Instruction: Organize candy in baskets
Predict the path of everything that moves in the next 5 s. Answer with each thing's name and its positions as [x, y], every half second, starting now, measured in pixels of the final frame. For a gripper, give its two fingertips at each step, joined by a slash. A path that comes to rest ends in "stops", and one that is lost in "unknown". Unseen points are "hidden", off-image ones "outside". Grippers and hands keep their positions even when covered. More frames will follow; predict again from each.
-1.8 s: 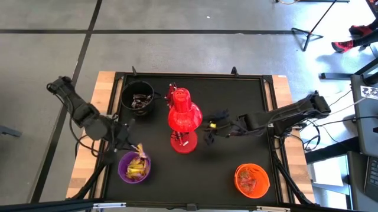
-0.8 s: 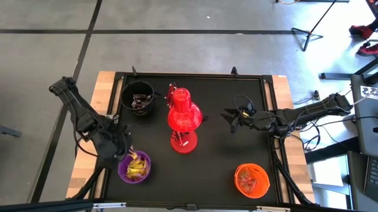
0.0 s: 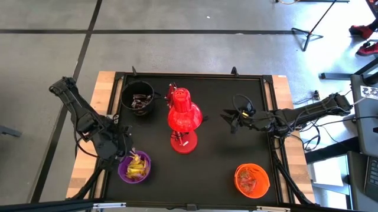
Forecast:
yellow and pink wrapped candy: [134, 155] [136, 154] [130, 161] [125, 163] [130, 168] [133, 170] stops
left gripper: [132, 155]/[133, 153] [134, 155]/[136, 153] [127, 162]/[129, 160] [123, 163]/[125, 161] [126, 160]/[132, 155] [131, 156]/[140, 150] [133, 147]/[140, 140] [129, 129]/[134, 122] [129, 113]/[130, 110] [125, 109]/[125, 107] [124, 110]/[124, 108]
right gripper: [220, 115]/[223, 110] [220, 113]/[224, 108] [220, 114]/[224, 109] [220, 113]/[223, 108] [220, 113]/[224, 108] [220, 115]/[223, 109] [220, 115]/[222, 110] [219, 116]/[222, 112] [221, 118]/[223, 116] [229, 117]/[232, 115] [234, 116]/[236, 115]

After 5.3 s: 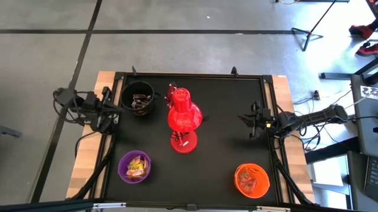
left gripper: [124, 111]/[124, 109] [130, 114]/[130, 113] [136, 122]/[136, 120] [142, 127]/[142, 125] [144, 121]/[144, 120] [144, 120]/[144, 118] [144, 120]/[144, 118] [148, 120]/[148, 118] stops

